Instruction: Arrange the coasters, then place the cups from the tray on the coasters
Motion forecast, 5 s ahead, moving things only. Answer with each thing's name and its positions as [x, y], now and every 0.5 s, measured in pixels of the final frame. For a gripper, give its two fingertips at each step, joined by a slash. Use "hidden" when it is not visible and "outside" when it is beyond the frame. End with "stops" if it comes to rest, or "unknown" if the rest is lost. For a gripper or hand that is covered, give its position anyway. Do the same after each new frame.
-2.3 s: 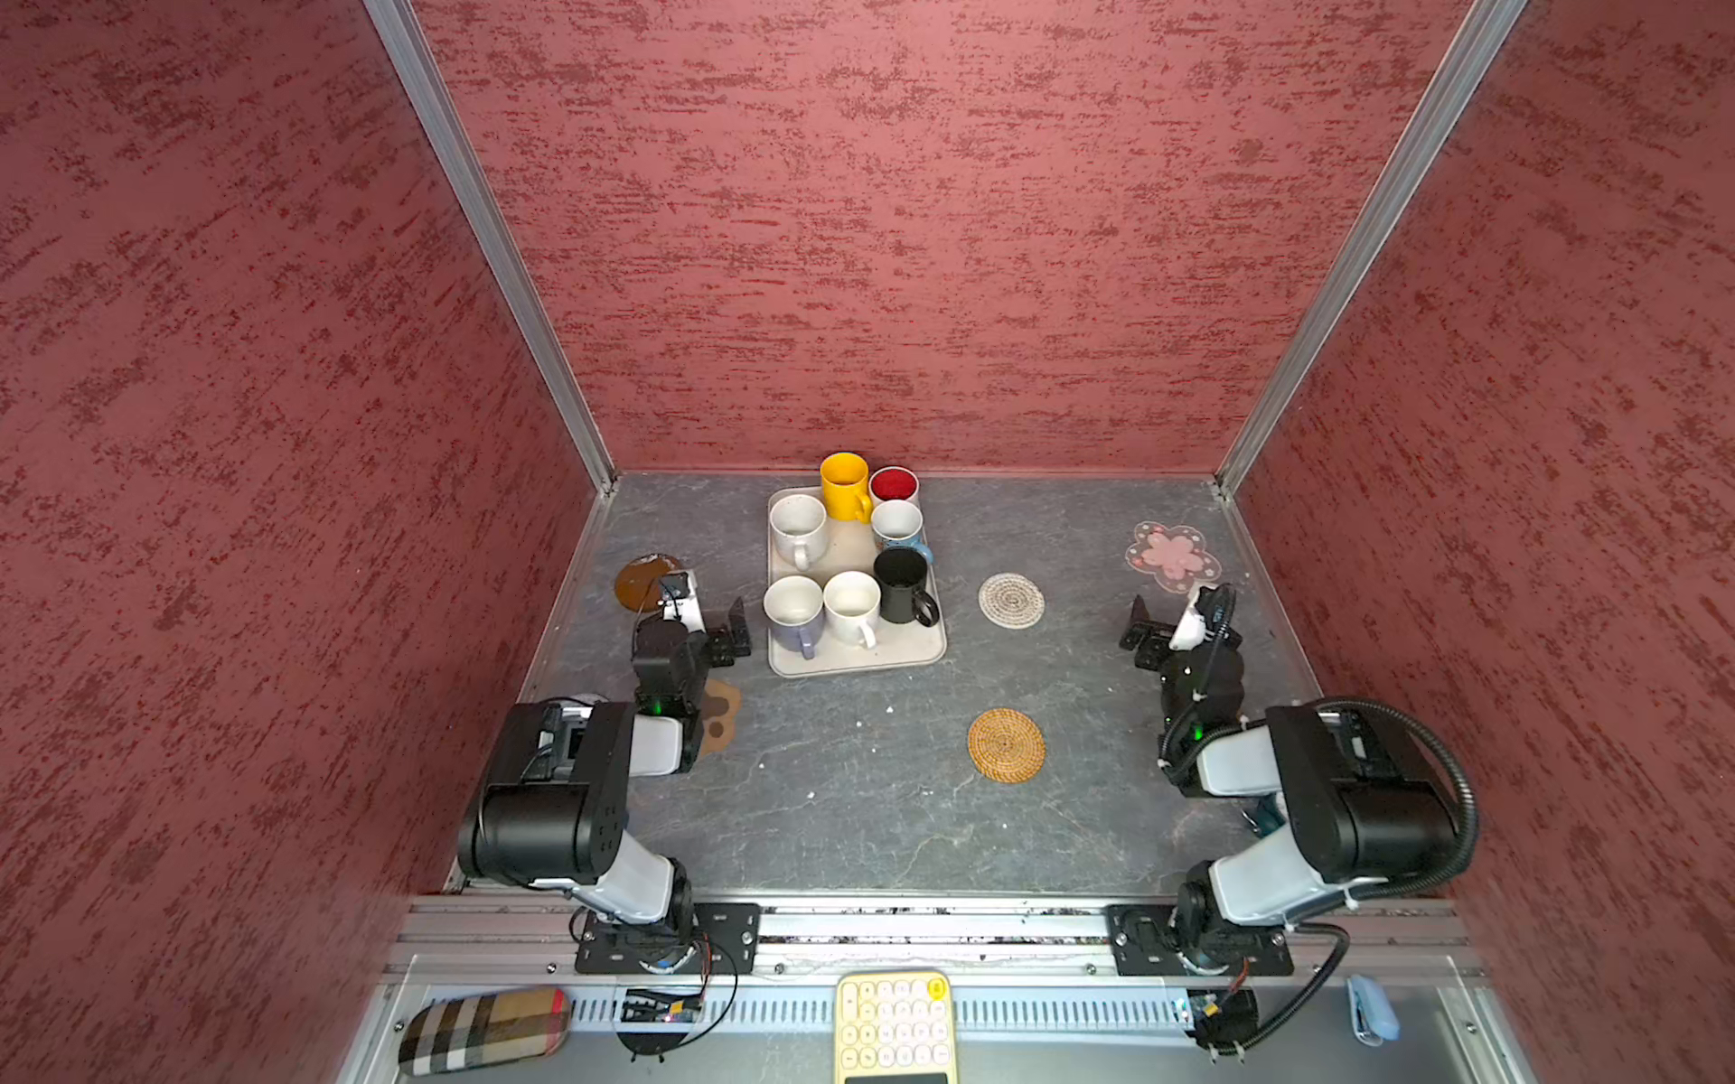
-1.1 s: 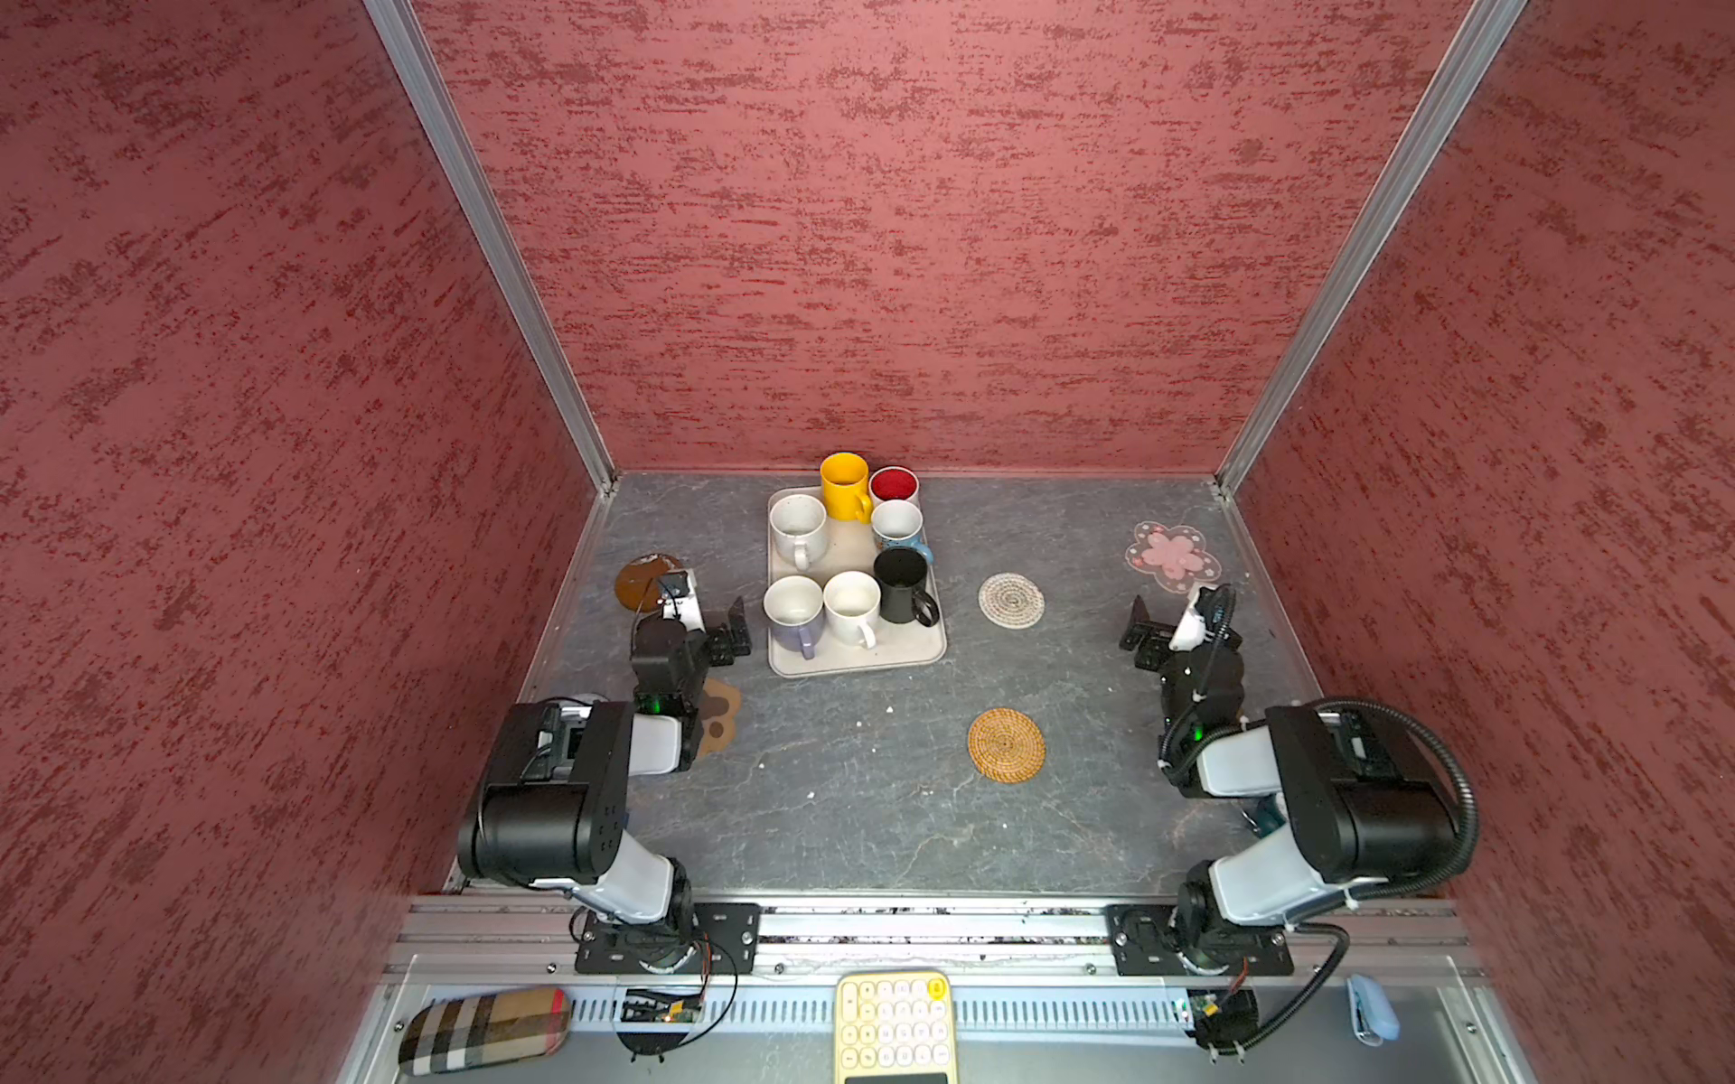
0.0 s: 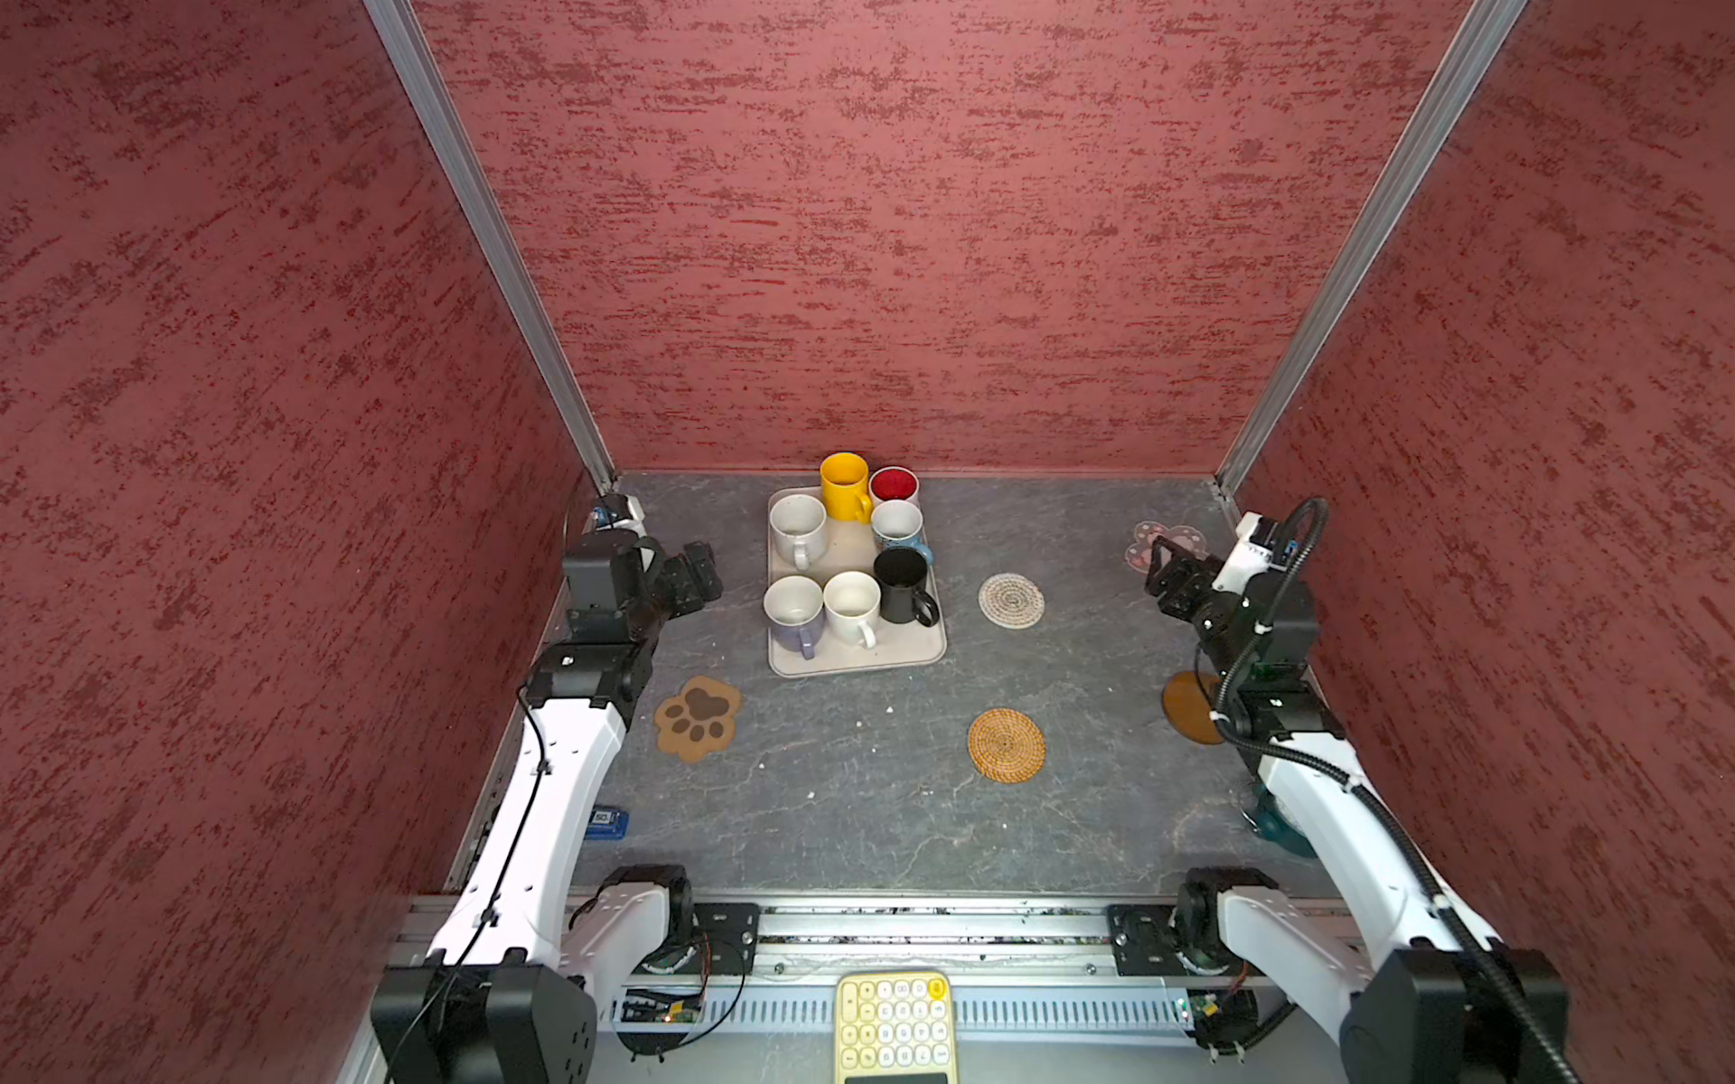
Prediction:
robot's left gripper: [646, 570]/[708, 550] [689, 591]/[730, 568] [709, 611]/[774, 591] [779, 650]/[846, 655] [921, 691]/[958, 707] [992, 723]/[1021, 738] [995, 752]/[1019, 765] [933, 669]/[984, 686] [798, 672]/[850, 669] [790, 670]/[853, 666] [762, 673]/[827, 661]
robot's right gripper: [1156, 540]/[1202, 559] [1067, 534]/[1097, 545] [1012, 560]/[1042, 567] [1015, 587]/[1022, 588] [1040, 643]/[1051, 646] [1101, 647]/[1112, 653] [1099, 654]/[1110, 660] [1022, 635]/[1039, 641] [997, 650]/[999, 650] [1004, 732]/[1006, 731] [981, 749]/[983, 749]

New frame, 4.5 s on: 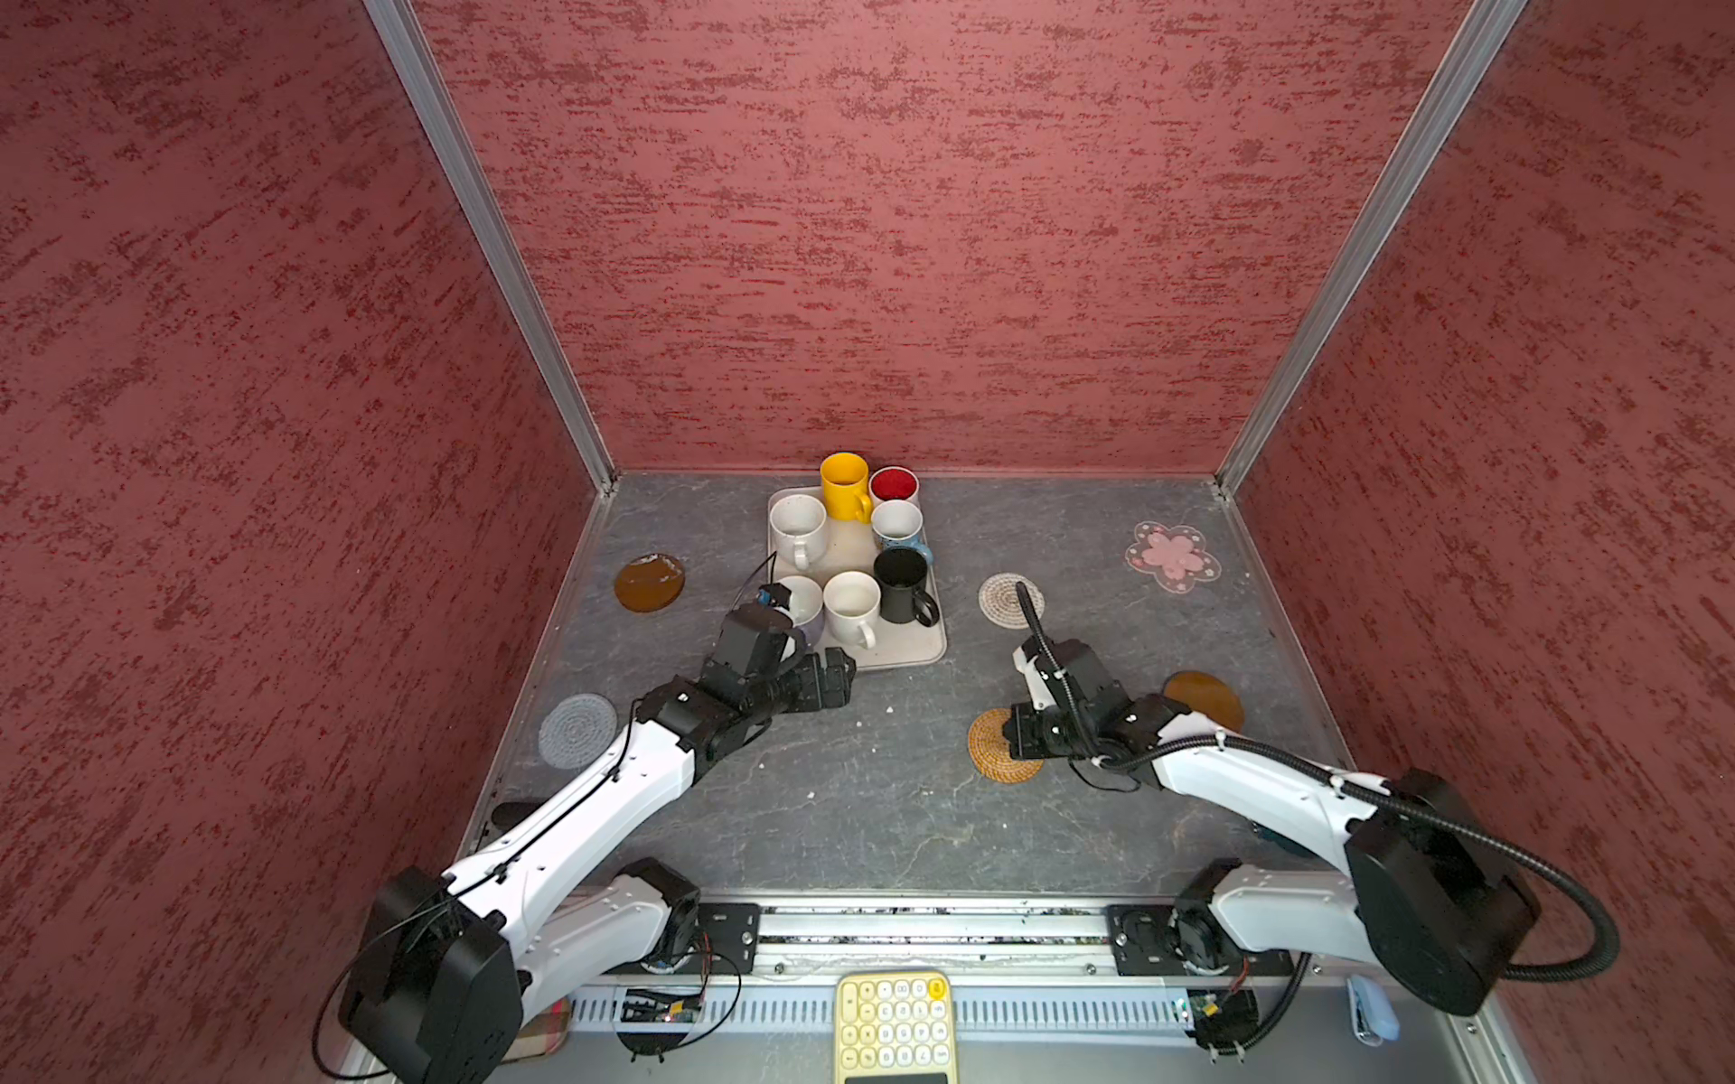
orange woven coaster: [1006, 743] [987, 737] [955, 715] [946, 707] stops
robot's left gripper: [790, 670]/[853, 666] [762, 673]/[827, 661] [738, 692]/[804, 674] [731, 706]/[797, 687] [731, 704]/[798, 686] [749, 692]/[815, 679] [795, 641]/[859, 633] [825, 609]/[887, 601] [831, 606]/[892, 598] [831, 608]/[893, 601] [813, 633]/[877, 626]
robot's right gripper: [1004, 731]/[1006, 731] [981, 749]/[983, 749] [947, 724]/[948, 724] [931, 708]/[932, 708] [929, 699]/[933, 699] [966, 658]/[972, 658] [1014, 604]/[1018, 605] [1006, 593]/[1009, 594] [1009, 584]/[1012, 585] [1011, 598]/[1014, 599] [1019, 617]/[1022, 618]

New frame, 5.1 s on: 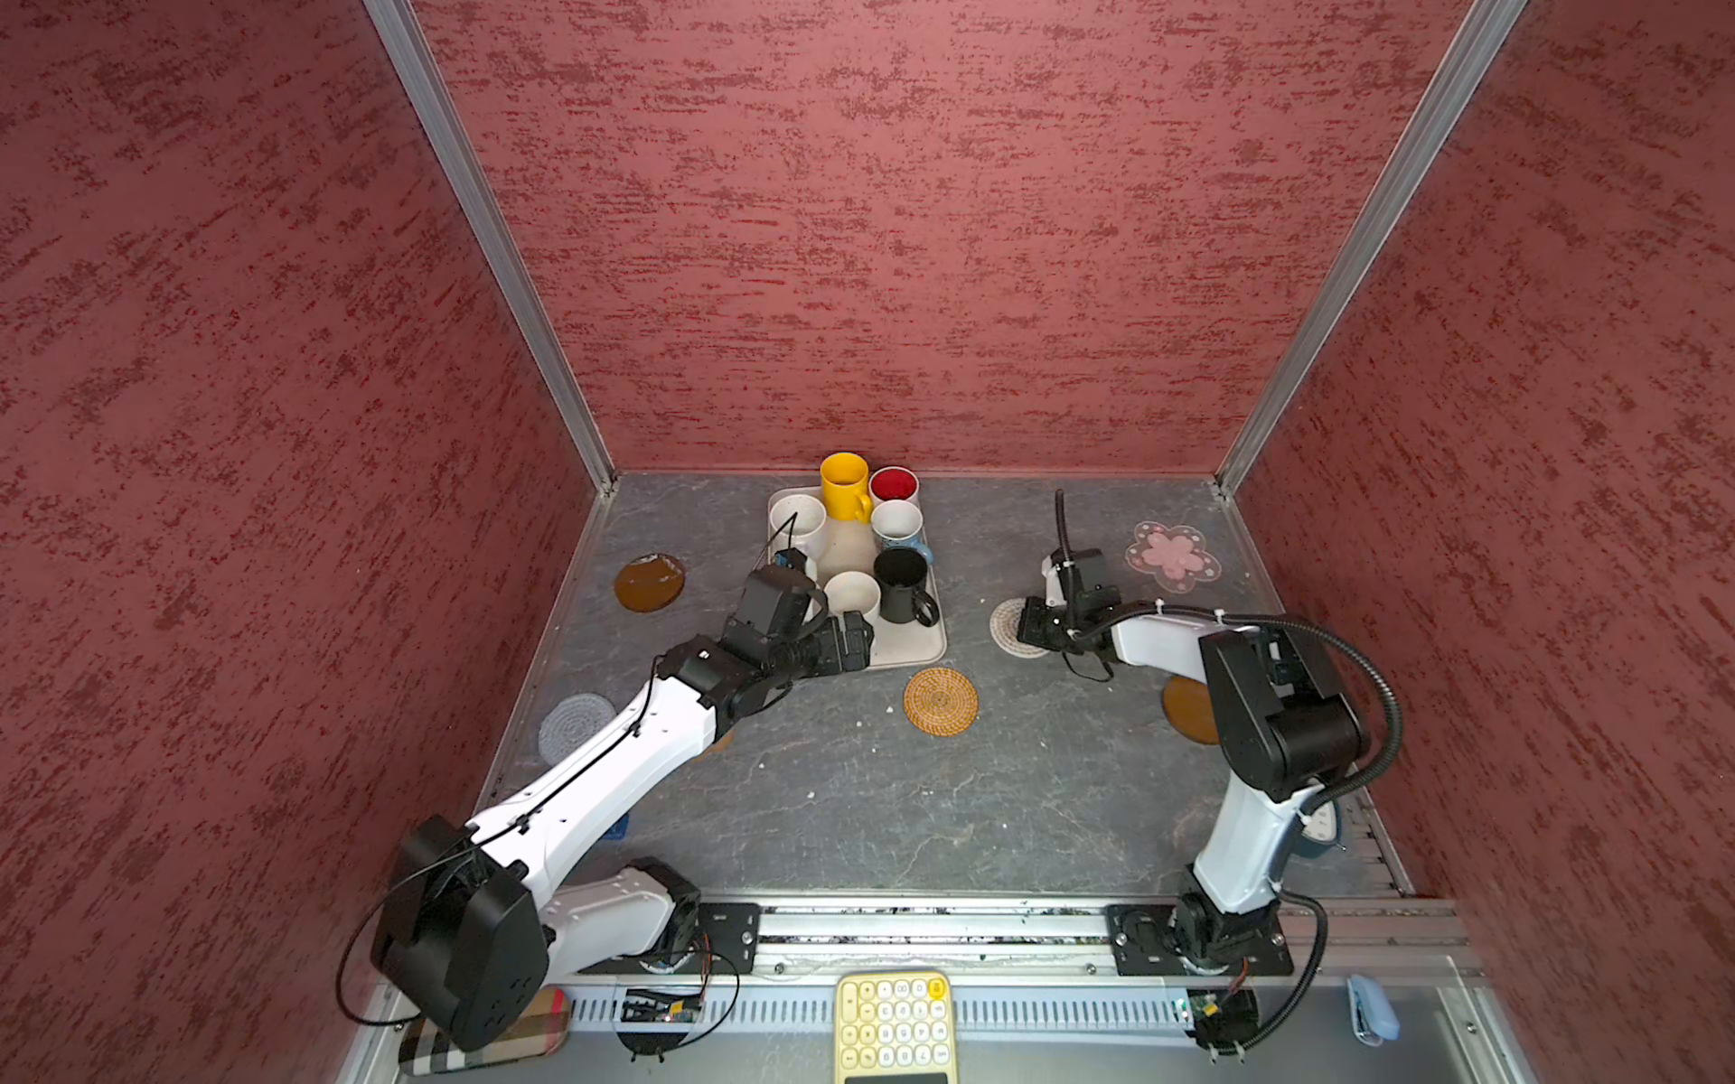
cream patterned round coaster: [1022, 629] [1014, 669] [1012, 693] [1015, 698] stops
robot's left gripper: [807, 641]/[871, 633] [788, 681]/[851, 671] [782, 701]/[845, 691] [778, 706]/[843, 697] [786, 668]/[853, 660] [806, 657]/[874, 655] [837, 654]/[905, 659] [858, 650]/[925, 657] stops
robot's right gripper: [1020, 626]/[1023, 627] [1012, 668]/[1014, 669] [1009, 696]/[1012, 696] [1012, 700]/[1014, 700] [1016, 677]/[1019, 678] [1049, 649]/[1055, 651] [1121, 636]/[1139, 647] [1170, 637]/[1197, 662] [1217, 661]/[1249, 700] [1231, 676]/[1261, 718] [1223, 679]/[1254, 721]

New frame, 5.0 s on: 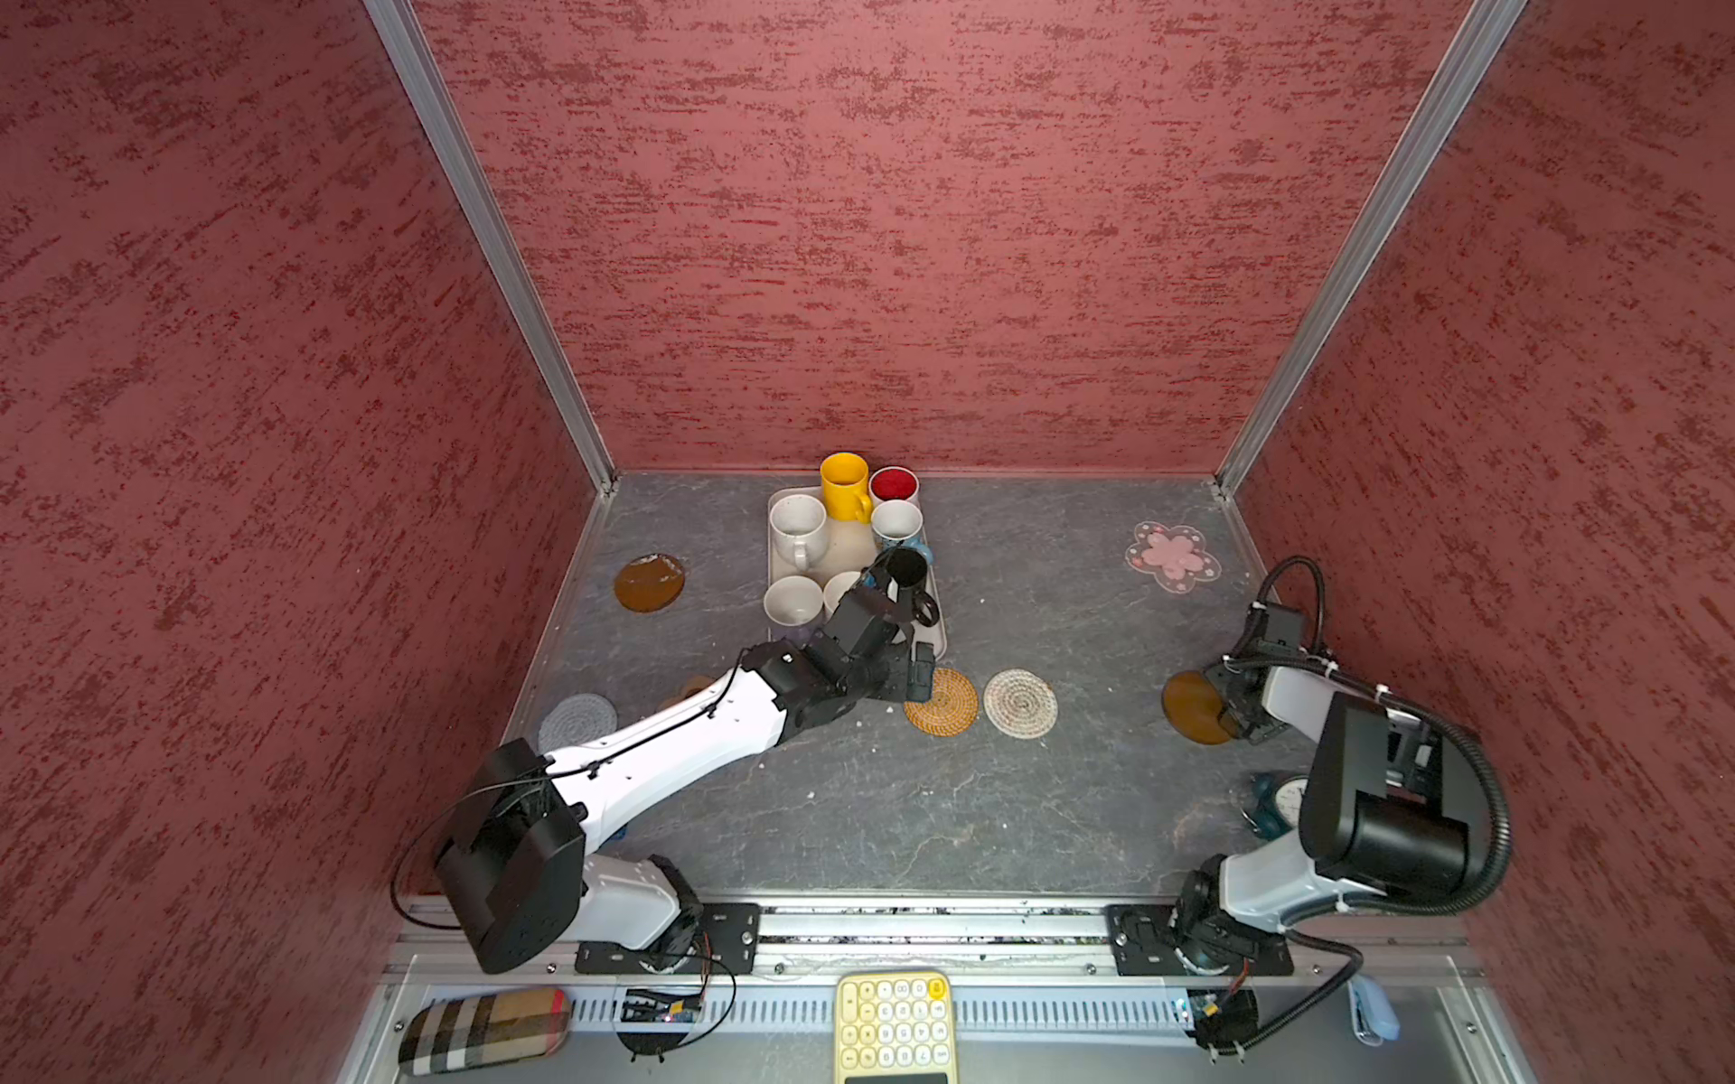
brown round wooden coaster: [1201, 707] [1187, 702] [1163, 696] [1139, 694] [1120, 691] [1101, 691] stops
robot's left gripper: [866, 654]/[932, 663] [853, 661]/[920, 669] [840, 666]/[906, 672] [827, 669]/[894, 673] [822, 669]/[888, 671] [817, 668]/[883, 669] [815, 669]/[882, 670] [845, 595]/[911, 596] [861, 530]/[923, 526] [888, 503]/[949, 501] [898, 500]/[958, 499]
robot's right gripper: [1224, 679]/[1255, 721] [1200, 673]/[1233, 713] [1168, 666]/[1205, 700] [1140, 662]/[1179, 691] [1117, 665]/[1157, 691] [1098, 671]/[1140, 694] [1107, 675]/[1153, 698] [1113, 593]/[1162, 614] [1118, 524]/[1163, 544] [1110, 500]/[1152, 516] [1111, 501]/[1150, 516]

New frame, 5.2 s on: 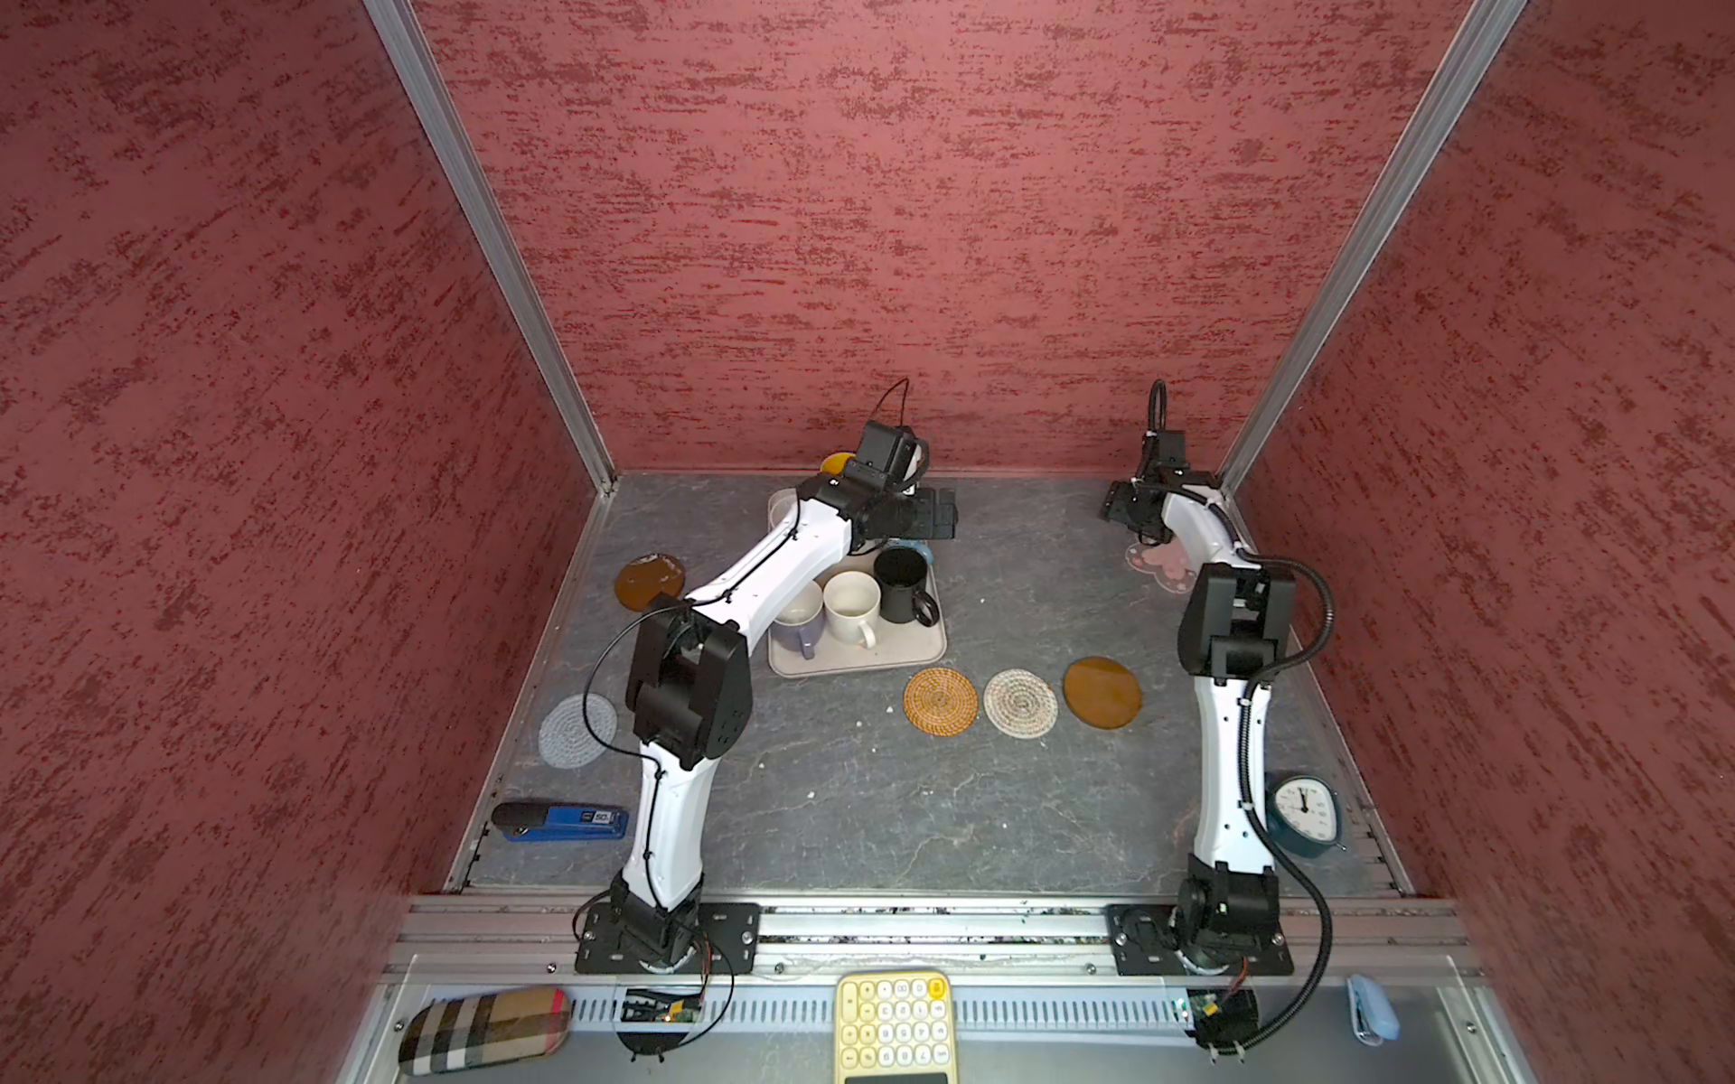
pink flower-shaped coaster: [1171, 556] [1171, 556] [1171, 556] [1171, 556] [1171, 556] [1168, 558] [1157, 569] [1153, 580] stops
robot's left gripper: [897, 517]/[956, 517] [893, 544]/[954, 544] [890, 568]/[952, 570] [882, 567]/[945, 567] [880, 556]/[941, 556] [886, 547]/[947, 547] [876, 568]/[936, 567] [868, 581]/[930, 581] [869, 596]/[931, 596] stops
robot's right gripper: [1117, 511]/[1157, 527] [1119, 522]/[1158, 537] [1124, 545]/[1164, 561] [1154, 516]/[1192, 536] [1184, 507]/[1216, 533] [1175, 507]/[1204, 534] [1140, 517]/[1176, 534] [1132, 534]/[1172, 547] [1136, 548]/[1177, 561] [1138, 559]/[1180, 572] [1142, 535]/[1186, 543]

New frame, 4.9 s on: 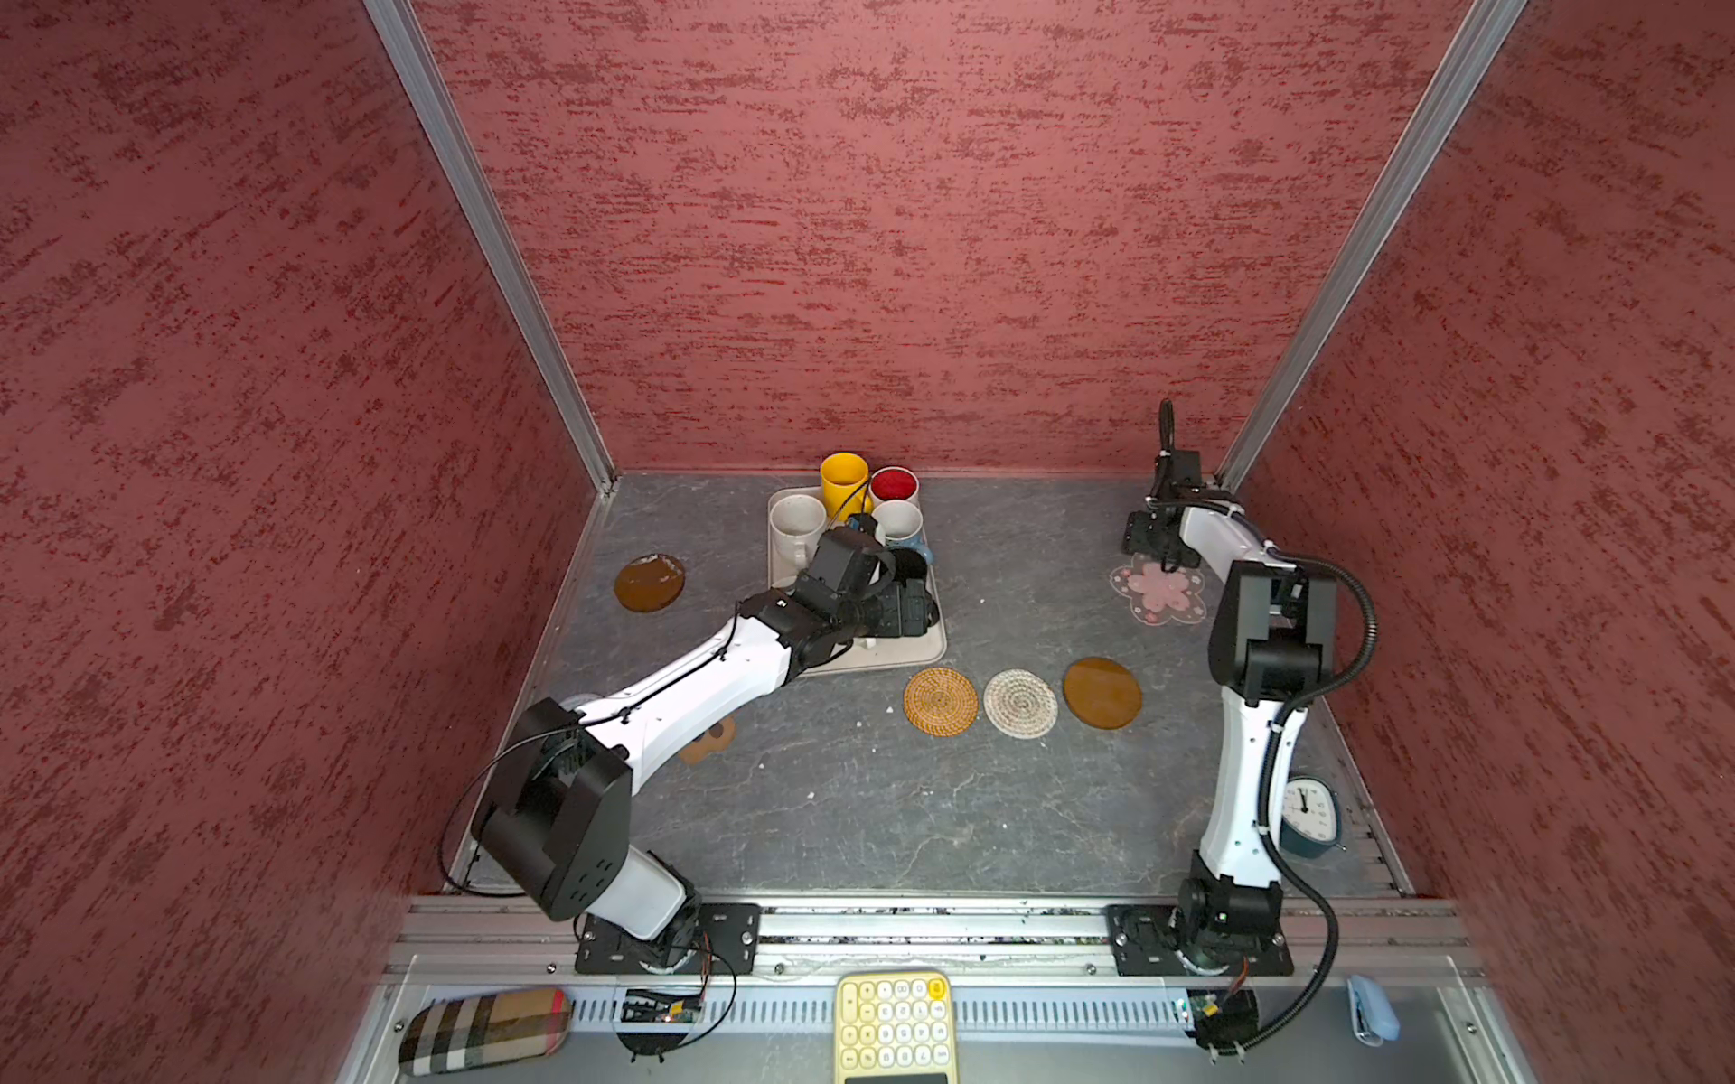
pink flower-shaped coaster: [1158, 588] [1158, 588] [1158, 588] [1162, 593] [1170, 603] [1178, 611] [1182, 628] stops
robot's left gripper: [867, 601]/[929, 601] [860, 582]/[922, 580] [859, 581]/[921, 579] [856, 599]/[917, 596] [849, 629]/[909, 626] [842, 635]/[903, 632] [845, 640]/[904, 637] [864, 615]/[922, 611] [874, 606]/[933, 601] [870, 616]/[929, 612] [866, 630]/[925, 626]
robot's right gripper: [1141, 545]/[1184, 554] [1138, 531]/[1181, 537] [1133, 543]/[1175, 549] [1137, 556]/[1180, 561] [1142, 572]/[1186, 576] [1143, 583]/[1188, 588] [1146, 603]/[1191, 614] [1166, 556]/[1212, 573] [1162, 560]/[1198, 573] [1162, 566]/[1196, 578] [1163, 580]/[1198, 593]

